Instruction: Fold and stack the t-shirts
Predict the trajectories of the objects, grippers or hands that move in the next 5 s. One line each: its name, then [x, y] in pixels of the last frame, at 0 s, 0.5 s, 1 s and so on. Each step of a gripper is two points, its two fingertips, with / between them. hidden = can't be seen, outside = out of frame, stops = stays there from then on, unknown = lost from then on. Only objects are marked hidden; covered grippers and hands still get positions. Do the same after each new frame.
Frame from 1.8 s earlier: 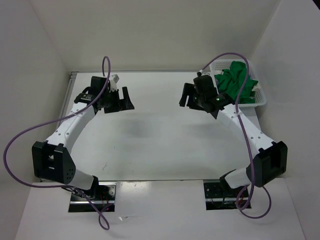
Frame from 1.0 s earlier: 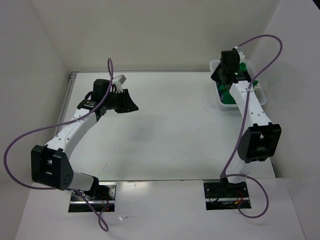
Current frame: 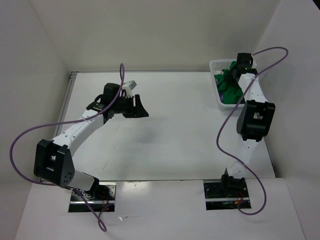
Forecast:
green t-shirt: [236, 83] [235, 83] [220, 75] [158, 83] [160, 102] [162, 122] [164, 136] [164, 134] [164, 126] [164, 123] [164, 124]
robot's left gripper: [141, 115]/[149, 115] [141, 113]/[148, 113] [140, 101]/[149, 98] [107, 91]/[115, 84] [115, 114]/[125, 109] [125, 141]/[138, 141] [125, 144]/[136, 144] [130, 141]/[130, 141] [131, 118]/[132, 118] [105, 99]/[117, 95] [101, 130]/[105, 125]
robot's right gripper: [226, 81]/[230, 84] [225, 81]/[225, 81] [214, 37]/[214, 37] [199, 35]/[199, 35] [188, 95]/[191, 97] [192, 126]/[194, 127] [187, 134]/[191, 137] [187, 131]/[188, 132] [184, 109]/[184, 109] [187, 83]/[188, 84] [186, 112]/[186, 112]

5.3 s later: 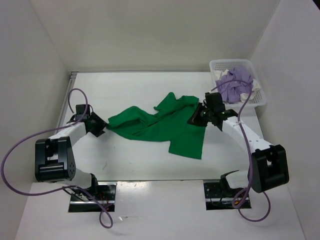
green t-shirt: [164, 124] [163, 123] [160, 123] [156, 123] [156, 123] [154, 109] [153, 88] [160, 79] [151, 87] [150, 68] [150, 82]
robot's left gripper: [104, 131]/[109, 126] [108, 126]/[108, 126] [97, 107]/[97, 107] [100, 111]/[100, 111] [100, 115]/[100, 115] [96, 116]/[96, 116] [70, 58]/[70, 58] [69, 44]/[69, 44] [82, 50]/[82, 50] [75, 42]/[75, 42] [95, 108]/[95, 108]
robot's right gripper: [188, 122]/[188, 122] [193, 127]/[196, 129] [193, 143]/[197, 147] [178, 157]/[183, 160] [177, 158]/[177, 158] [184, 121]/[184, 121] [221, 40]/[221, 40] [225, 16]/[225, 16] [199, 35]/[199, 35] [212, 28]/[212, 28] [200, 124]/[200, 124]

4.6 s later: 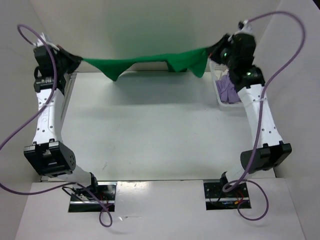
green t-shirt: [150, 64] [151, 89] [151, 110] [151, 107] stops
robot's left gripper: [81, 57]/[81, 57] [95, 113]/[95, 113] [94, 125]/[94, 125] [95, 121]/[95, 121] [96, 114]/[96, 114] [87, 114]/[95, 106] [94, 131]/[98, 126] [96, 130]/[97, 128] [97, 128]/[97, 128] [95, 126]/[95, 126] [93, 133]/[93, 133]
robot's right gripper: [207, 50]/[207, 50] [200, 127]/[200, 127] [197, 136]/[197, 136] [196, 116]/[196, 116] [194, 102]/[194, 102] [194, 99]/[196, 100] [200, 122]/[202, 124] [199, 126]/[203, 128] [200, 124]/[200, 124] [202, 113]/[202, 113] [205, 129]/[205, 129]

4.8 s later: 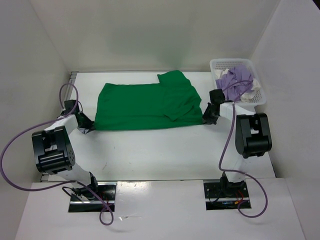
robot's left gripper: [93, 129]/[93, 129] [83, 139]/[95, 128] [113, 116]/[113, 116] [127, 122]/[127, 122] [124, 128]/[125, 127] [123, 129]/[124, 129] [121, 129]/[122, 128] [120, 127]/[121, 126] [120, 127]/[121, 126] [118, 127]/[119, 126] [116, 126]/[117, 125]
robot's right gripper: [204, 123]/[204, 123] [202, 129]/[207, 131] [184, 118]/[184, 118] [171, 121]/[174, 122] [171, 126]/[175, 127] [170, 121]/[171, 121] [162, 103]/[165, 104] [176, 120]/[176, 120] [172, 124]/[172, 124] [164, 106]/[164, 106] [173, 111]/[178, 112]

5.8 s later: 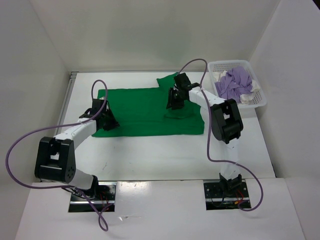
green t-shirt: [151, 109] [151, 109] [150, 109] [150, 109] [150, 109] [151, 110] [154, 112] [154, 112] [153, 113] [149, 121] [146, 126]
robot's left gripper: [117, 126]/[119, 125] [117, 126]/[119, 126] [117, 126]/[119, 126] [114, 125]/[117, 124] [110, 130]/[112, 129] [102, 134]/[105, 131] [102, 122]/[105, 120] [100, 100]/[100, 100] [98, 102]/[101, 100] [90, 101]/[93, 98] [86, 108]/[90, 104]
robot's right gripper: [167, 108]/[171, 109] [168, 109]/[168, 109] [160, 106]/[160, 106] [163, 102]/[169, 103] [190, 128]/[190, 128] [204, 131]/[204, 131] [189, 115]/[189, 115] [139, 131]/[139, 131] [136, 140]/[136, 140] [133, 144]/[135, 144] [162, 92]/[162, 92]

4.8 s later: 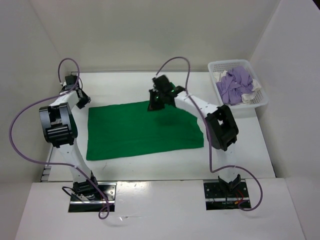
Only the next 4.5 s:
green t-shirt: [146, 126] [146, 126] [146, 126] [146, 126] [146, 126] [148, 122] [149, 118] [149, 121] [148, 126] [150, 128]
robot's left gripper: [85, 106]/[88, 102] [88, 107]/[91, 105] [87, 108]/[90, 105] [86, 110]/[90, 107] [89, 109]/[89, 109] [90, 104]/[90, 104] [97, 102]/[97, 102] [93, 104]/[93, 104] [93, 106]/[93, 106] [92, 111]/[92, 111]
robot's right gripper: [148, 110]/[148, 110] [167, 82]/[169, 83] [175, 76]/[178, 77] [170, 82]/[174, 84] [166, 84]/[167, 84] [173, 80]/[173, 80] [184, 78]/[184, 78] [184, 88]/[184, 88] [194, 106]/[194, 106] [200, 129]/[200, 129]

